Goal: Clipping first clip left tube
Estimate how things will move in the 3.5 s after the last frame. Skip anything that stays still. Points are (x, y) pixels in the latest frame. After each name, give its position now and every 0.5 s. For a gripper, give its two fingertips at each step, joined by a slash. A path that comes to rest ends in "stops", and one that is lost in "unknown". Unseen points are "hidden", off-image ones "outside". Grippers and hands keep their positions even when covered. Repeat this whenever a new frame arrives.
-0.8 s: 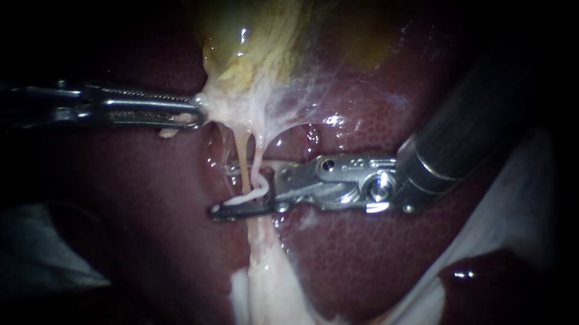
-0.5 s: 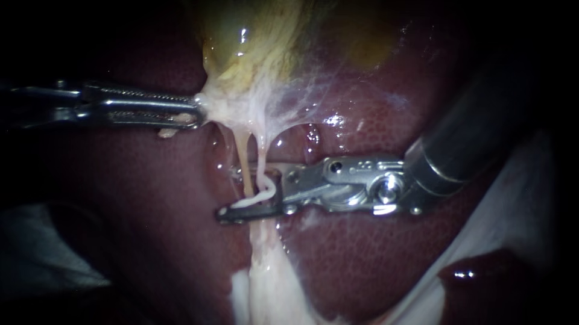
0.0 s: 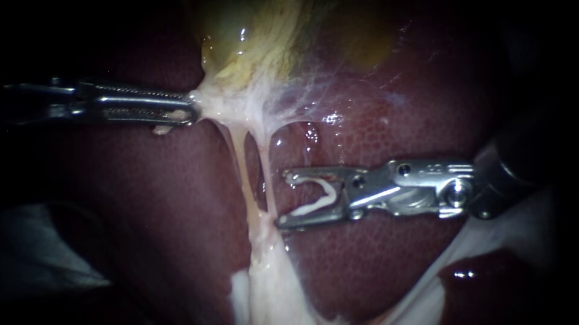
white surgical clip: (312, 194) (322, 197) (298, 207) (277, 215) (265, 217) (253, 218) (242, 230) (233, 248)
yellowish tissue tube: (246, 179) (246, 179) (245, 179) (244, 179) (242, 180) (240, 180) (237, 184) (233, 190)
right gripper: (285, 175)/(277, 223) (291, 177)/(284, 231) (268, 187)/(263, 239) (247, 196)/(244, 246) (234, 198)/(231, 247) (221, 200)/(219, 249) (209, 211)/(209, 261) (199, 229)/(201, 281)

